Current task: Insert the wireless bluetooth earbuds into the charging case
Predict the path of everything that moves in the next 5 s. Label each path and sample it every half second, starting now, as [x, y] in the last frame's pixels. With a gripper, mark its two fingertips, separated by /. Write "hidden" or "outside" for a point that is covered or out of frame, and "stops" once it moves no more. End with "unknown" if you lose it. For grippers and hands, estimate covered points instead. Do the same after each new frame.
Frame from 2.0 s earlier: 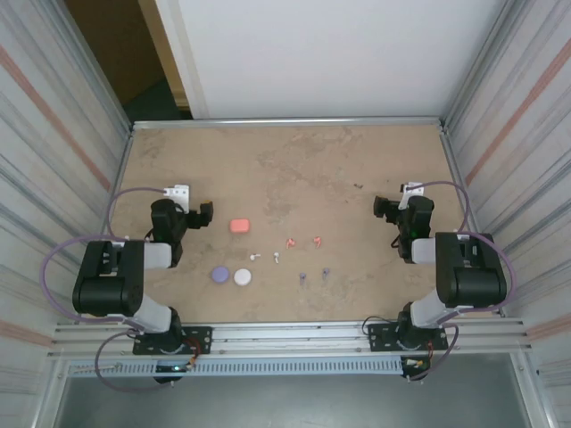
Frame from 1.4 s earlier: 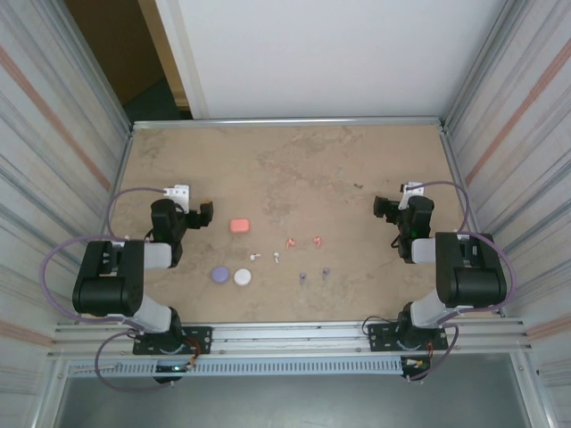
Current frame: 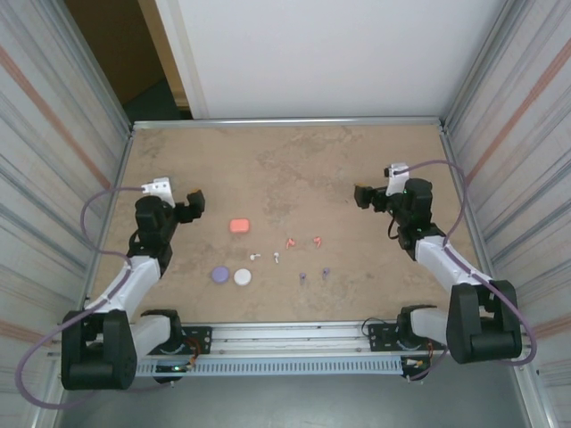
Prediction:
pink charging case: [239, 226] [239, 226] [239, 226] [239, 226] [239, 226] [239, 226] [239, 226] [239, 226] [237, 229] [250, 210] [277, 195]
robot's left gripper: [166, 195]/[197, 192] [178, 205]/[203, 197] [183, 220]/[204, 208] [176, 228]/[197, 215] [173, 233]/[197, 220] [173, 233]/[196, 220] [172, 233]/[195, 220] [172, 233]/[195, 220] [172, 233]/[195, 221] [183, 225]/[205, 216] [213, 200]/[226, 200]
robot's right gripper: [360, 184]/[389, 179] [318, 196]/[340, 179] [282, 213]/[293, 186] [256, 224]/[261, 196] [245, 230]/[247, 204] [242, 237]/[244, 213] [242, 238]/[243, 215] [242, 238]/[243, 218] [242, 235]/[242, 223] [253, 217]/[255, 204] [280, 203]/[284, 189]

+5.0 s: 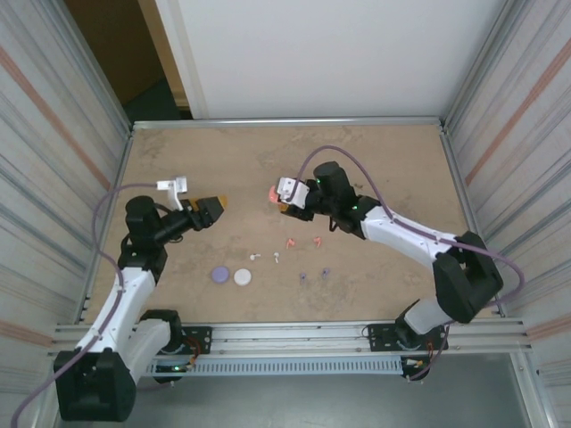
pink charging case: [277, 195] [288, 195] [292, 196] [292, 196] [292, 196] [292, 196] [292, 195] [292, 195] [285, 190] [278, 188] [278, 188]
robot's left gripper: [214, 199]/[226, 200] [258, 197]/[266, 206] [279, 196]/[285, 206] [290, 198]/[295, 206] [294, 199]/[297, 203] [295, 199]/[297, 203] [295, 201]/[297, 204] [296, 202]/[297, 204] [284, 195]/[285, 197] [278, 191]/[280, 196] [278, 190]/[279, 196]
robot's right gripper: [281, 203]/[284, 189] [293, 202]/[298, 188] [296, 206]/[300, 191] [296, 206]/[300, 191] [296, 207]/[301, 192] [297, 206]/[302, 191] [297, 205]/[302, 190] [297, 206]/[302, 190] [299, 213]/[314, 179] [300, 211]/[315, 185] [292, 199]/[305, 176]

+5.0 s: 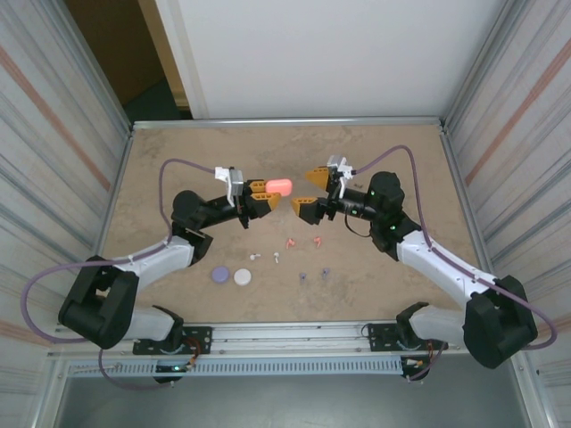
pink charging case: [278, 188] [278, 189] [278, 188] [277, 186] [277, 184] [269, 188] [262, 192] [255, 195] stops
robot's left gripper: [278, 190]/[279, 196] [278, 191]/[279, 197] [278, 191]/[279, 197] [278, 190]/[279, 196] [278, 190]/[279, 196] [266, 191]/[268, 197] [256, 199]/[258, 204] stops
robot's right gripper: [292, 199]/[305, 176] [285, 191]/[295, 172] [284, 188]/[293, 172] [284, 179]/[293, 164] [289, 177]/[299, 162] [307, 185]/[320, 174] [308, 207]/[321, 200] [295, 229]/[307, 222] [288, 232]/[299, 226] [285, 239]/[294, 233] [285, 243]/[293, 238]

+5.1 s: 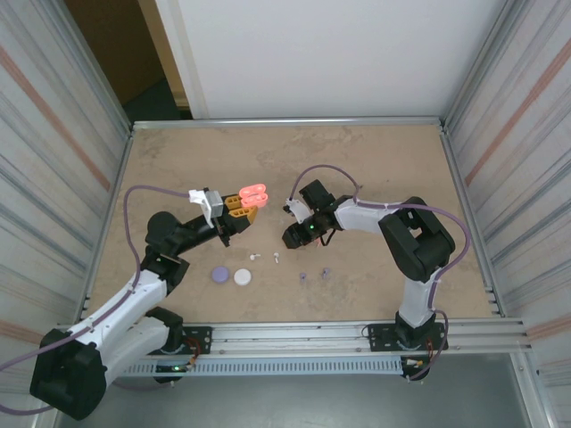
pink charging case: [253, 196] [253, 196] [253, 196] [254, 196] [257, 198] [262, 199] stops
pink earbud: hidden hidden [288, 244] hidden [295, 209] [288, 201] [273, 194] [263, 198] [260, 201] stops
robot's left gripper: [253, 202]/[256, 208] [253, 203]/[256, 208] [253, 203]/[256, 209] [254, 203]/[257, 209] [257, 204]/[260, 209] [261, 205]/[264, 211] stops
robot's right gripper: [285, 243]/[293, 238] [287, 242]/[293, 239] [287, 243]/[289, 241] [290, 231]/[293, 229] [297, 209]/[300, 207] [291, 199]/[294, 196] [274, 190]/[277, 186] [263, 195]/[265, 191] [262, 196]/[264, 192] [261, 199]/[263, 195] [260, 203]/[264, 194]

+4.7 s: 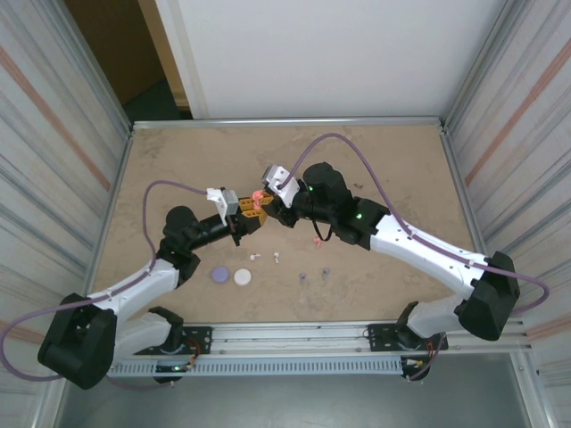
robot's right gripper: [261, 200]/[263, 195] [258, 206]/[265, 193] [265, 200]/[281, 176] [291, 192]/[313, 175] [317, 207]/[337, 203] [318, 224]/[335, 223] [316, 232]/[330, 232] [312, 233]/[325, 233] [312, 237]/[323, 237] stops

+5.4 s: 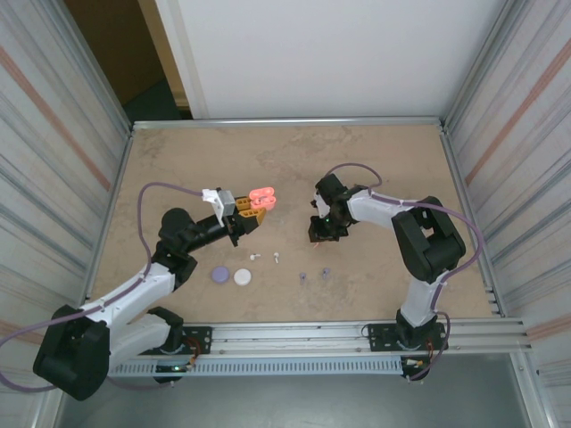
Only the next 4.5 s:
pink charging case: [262, 198] [262, 198] [264, 199] [267, 201] [272, 203] stops
pink earbud: [256, 202] [256, 202] [258, 203] [261, 204] [265, 205] stops
pink earbud: [317, 243] [315, 235] hidden hidden [304, 200] [293, 197] [286, 198] [281, 201] [279, 204] [278, 206]
robot's left gripper: [262, 205]/[265, 210] [262, 205]/[264, 210] [263, 205]/[266, 211] [267, 207]/[269, 213] [270, 208]/[272, 214] stops
robot's right gripper: [313, 240]/[318, 239] [313, 230]/[318, 229] [314, 215]/[318, 213] [312, 204]/[316, 200] [305, 201]/[308, 196] [294, 198]/[297, 192] [285, 198]/[288, 192] [283, 200]/[285, 194] [281, 203]/[284, 196] [280, 206]/[283, 197]

